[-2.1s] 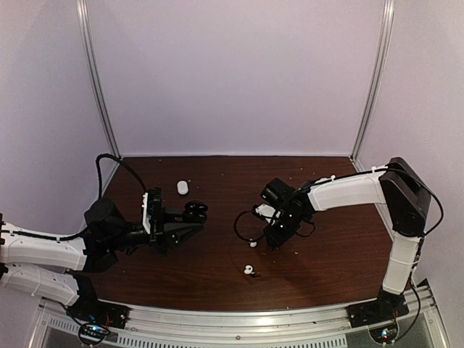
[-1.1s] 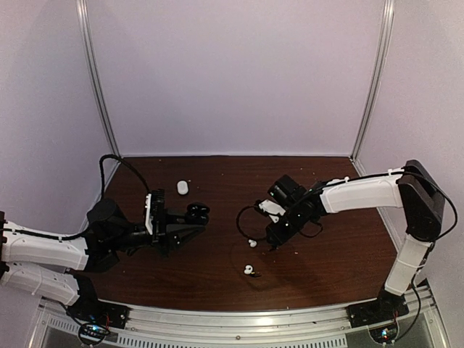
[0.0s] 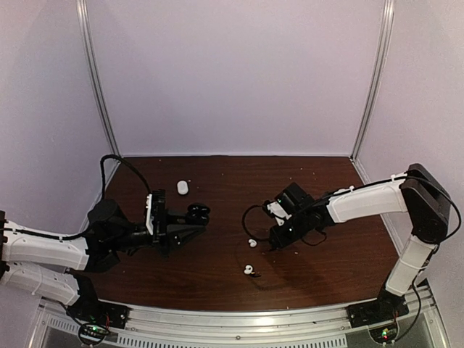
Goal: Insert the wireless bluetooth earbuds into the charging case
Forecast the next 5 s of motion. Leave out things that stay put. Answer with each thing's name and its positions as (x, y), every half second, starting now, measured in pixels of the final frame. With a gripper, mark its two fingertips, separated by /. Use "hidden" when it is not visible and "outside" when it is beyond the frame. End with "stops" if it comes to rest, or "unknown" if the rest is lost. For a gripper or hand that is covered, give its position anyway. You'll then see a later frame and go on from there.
right gripper: (274, 249)/(270, 243) (276, 251)/(272, 246) (277, 251)/(273, 246) (278, 252)/(274, 246) (280, 244)/(273, 235) (284, 244)/(273, 234) (285, 249)/(274, 240) (284, 256)/(275, 247) (279, 257)/(272, 251) (271, 250)/(265, 245) (273, 249)/(268, 246)

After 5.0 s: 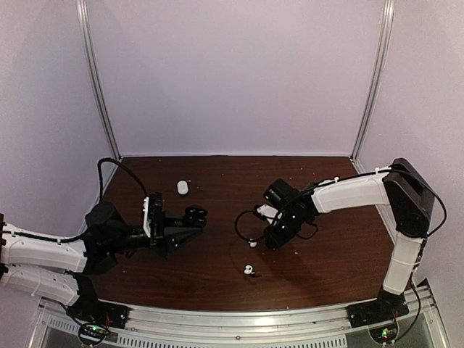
black charging case: (195, 215) (195, 215) (194, 215) (195, 215) (196, 222) (196, 225) (194, 230) (201, 219) (208, 208) (211, 205) (211, 204)
black earbud: hidden hidden (275, 246) (277, 237) (266, 184) (256, 183) (246, 193) (236, 196) (225, 198) hidden hidden
left gripper: (203, 231)/(202, 219) (203, 231)/(201, 219) (202, 231)/(201, 219) (203, 231)/(202, 219) (203, 237)/(203, 225) (203, 240)/(203, 228) (201, 244)/(201, 232) (208, 235)/(207, 222) (216, 225)/(214, 212) (219, 222)/(216, 208) (220, 221)/(217, 208)
right gripper: (273, 249)/(268, 246) (273, 249)/(269, 246) (275, 246)/(271, 244) (278, 237)/(275, 234) (264, 182)/(262, 177) (254, 179)/(253, 175) (242, 190)/(243, 186) (233, 194)/(234, 189) (224, 197)/(225, 193) (216, 201)/(218, 197) (209, 206)/(211, 201)

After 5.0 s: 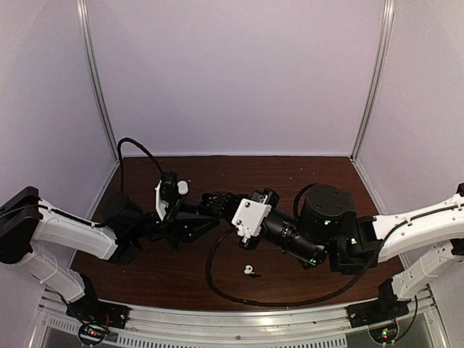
right gripper: (209, 206)/(211, 202) (207, 206)/(210, 202) (206, 207)/(210, 201) (203, 212)/(216, 202) (205, 212)/(224, 185) (211, 204)/(243, 170) (215, 197)/(241, 160) (211, 214)/(232, 177) (213, 211)/(235, 177) stops

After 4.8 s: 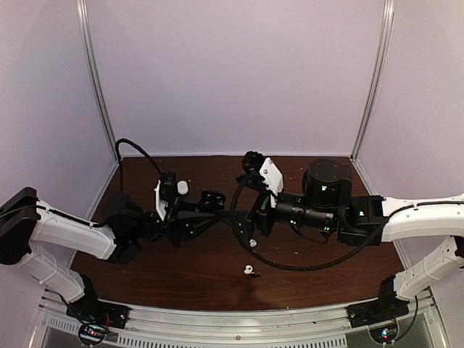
black charging case: (212, 202) (210, 203) (209, 204) (209, 205) (208, 206) (208, 206) (199, 204) (191, 203) (189, 204) stops
left gripper: (220, 218)/(218, 206) (219, 220)/(216, 208) (218, 221)/(215, 209) (217, 222)/(215, 209) (217, 223)/(214, 210) (216, 223)/(214, 210) (208, 220)/(205, 208) (200, 218)/(198, 206) (198, 218)/(195, 207) stops
right gripper: (214, 213)/(236, 178) (217, 215)/(235, 180) (220, 214)/(236, 179) (221, 213)/(237, 178) (219, 213)/(235, 179) (218, 213)/(234, 180) (232, 220)/(247, 191) (249, 247)/(255, 230) (258, 274)/(254, 265) (255, 278)/(250, 272) (255, 278)/(250, 273)

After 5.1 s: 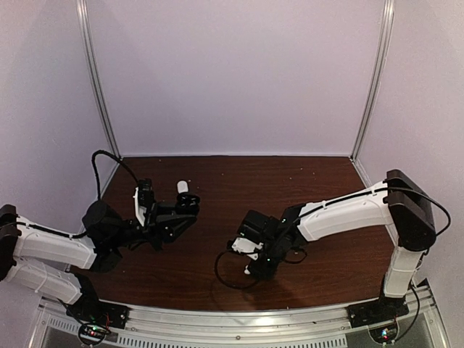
black charging case: (188, 204) (187, 203) (187, 203) (187, 203) (187, 203) (187, 203) (187, 203) (186, 202) (187, 203) (190, 203) (195, 198)
black earbud: hidden (259, 261) (257, 263) hidden hidden hidden hidden hidden hidden hidden (242, 189)
left gripper: (196, 218)/(194, 207) (196, 218)/(194, 206) (196, 217)/(194, 206) (196, 217)/(194, 206) (196, 217)/(194, 206) (196, 217)/(194, 206) (196, 217)/(194, 206) (196, 217)/(193, 205) (196, 217)/(193, 206) (199, 217)/(197, 206) (205, 210)/(201, 199)
right gripper: (255, 278)/(251, 273) (261, 264)/(258, 260) (261, 265)/(257, 260) (260, 271)/(255, 266) (262, 273)/(257, 269) (263, 275)/(258, 272) (263, 275)/(258, 272) (263, 271)/(258, 268) (262, 264)/(257, 260) (254, 233)/(252, 229) (244, 199)/(243, 194)

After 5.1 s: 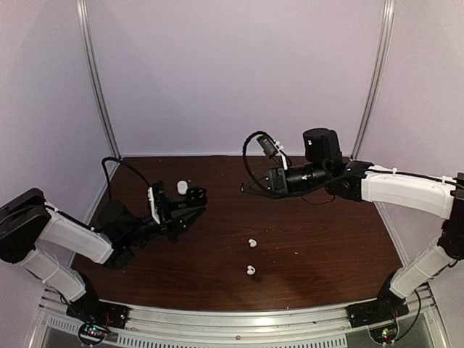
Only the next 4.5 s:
black charging case: (196, 196) (202, 182) (209, 174) (217, 179) (221, 181) (223, 184) (224, 185) (224, 184) (206, 184) (184, 173)
black earbud: (242, 189) (241, 177) (238, 171) (232, 181) (228, 190) (230, 194) (228, 198) (228, 198) (233, 270) (245, 277)
left gripper: (206, 208)/(202, 197) (212, 192)/(206, 183) (219, 182)/(211, 174) (223, 187)/(215, 179) (224, 190)/(217, 181) (225, 193)/(218, 183) (225, 194)/(219, 184) (225, 194)/(219, 184) (215, 190)/(206, 184) (194, 181)/(186, 175)
right gripper: (241, 191)/(241, 186) (239, 179)/(240, 175) (236, 174)/(238, 170) (230, 183)/(232, 180) (227, 192)/(228, 188) (229, 196)/(230, 191) (228, 200)/(229, 195) (227, 200)/(229, 194) (237, 195)/(236, 191) (241, 206)/(241, 202)

